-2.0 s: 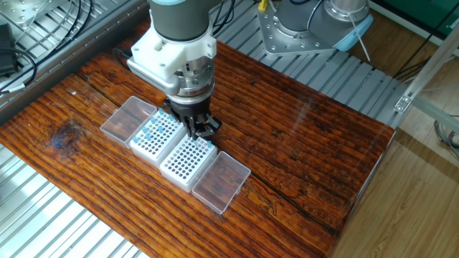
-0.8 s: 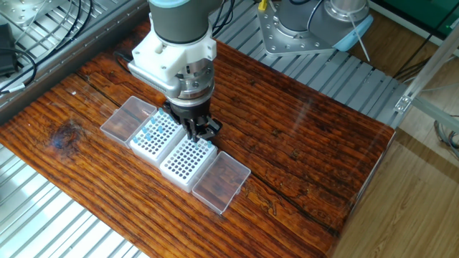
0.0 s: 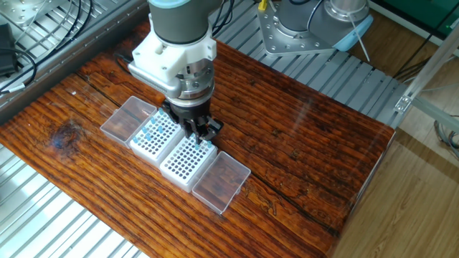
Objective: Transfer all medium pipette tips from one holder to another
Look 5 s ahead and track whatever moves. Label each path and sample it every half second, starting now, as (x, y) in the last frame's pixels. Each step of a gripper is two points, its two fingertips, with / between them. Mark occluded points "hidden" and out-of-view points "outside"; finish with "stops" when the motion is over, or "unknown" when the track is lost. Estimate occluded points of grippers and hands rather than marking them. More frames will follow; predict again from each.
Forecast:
gripper: (202, 141)/(191, 135) (200, 140)/(189, 134) (176, 138)/(165, 133) (159, 135)/(147, 130) (158, 131)/(146, 127) (163, 131)/(152, 126) (164, 132)/(153, 128) (165, 135)/(154, 130) (167, 134)/(158, 130) stops

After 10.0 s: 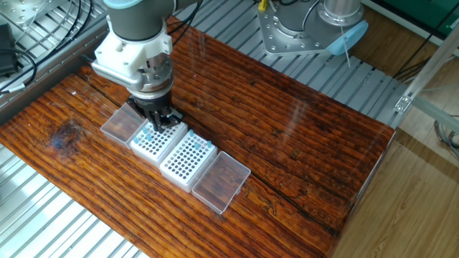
blue pipette tip: (160, 131) (158, 127) (157, 125) (159, 125) (168, 131) (174, 136) (177, 138) stops
gripper: (162, 131)/(161, 130) (162, 127)/(161, 127) (160, 121)/(159, 121) (162, 119)/(161, 119) (169, 126)/(168, 126) (176, 131)/(176, 130) (178, 133)/(178, 133) stops

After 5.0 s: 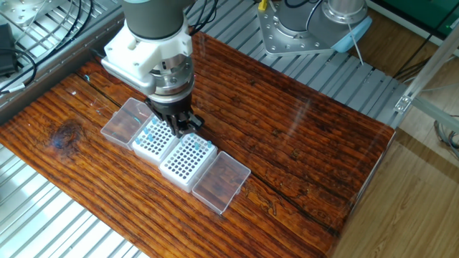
gripper: (180, 133)/(180, 133) (181, 134)/(179, 133) (185, 137)/(178, 133) (186, 138)/(177, 134) (170, 138)/(161, 134) (150, 140)/(141, 136) (147, 142)/(138, 138) (152, 142)/(142, 138) (155, 141)/(146, 137) stops

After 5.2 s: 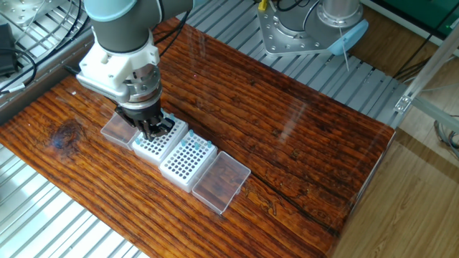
blue pipette tip: (150, 140) (149, 139) (147, 136) (146, 136) (154, 142) (161, 148) (167, 152) (171, 153) (172, 151) stops
gripper: (153, 139)/(150, 137) (152, 135)/(151, 135) (150, 134)/(149, 133) (145, 131)/(144, 130) (146, 129)/(146, 128) (158, 142)/(158, 141) (167, 147)/(167, 147) (170, 146)/(170, 146) (172, 144)/(171, 144) stops

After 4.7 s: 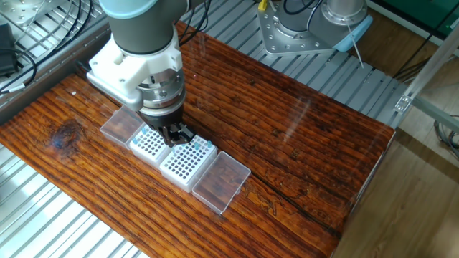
gripper: (173, 142)/(172, 142) (174, 143)/(173, 142) (176, 144)/(171, 142) (177, 146)/(170, 142) (176, 146)/(169, 142) (175, 146)/(168, 142) (167, 135)/(159, 131) (166, 123)/(157, 119) (173, 119)/(163, 114) (176, 118)/(167, 114) (176, 120)/(167, 116)

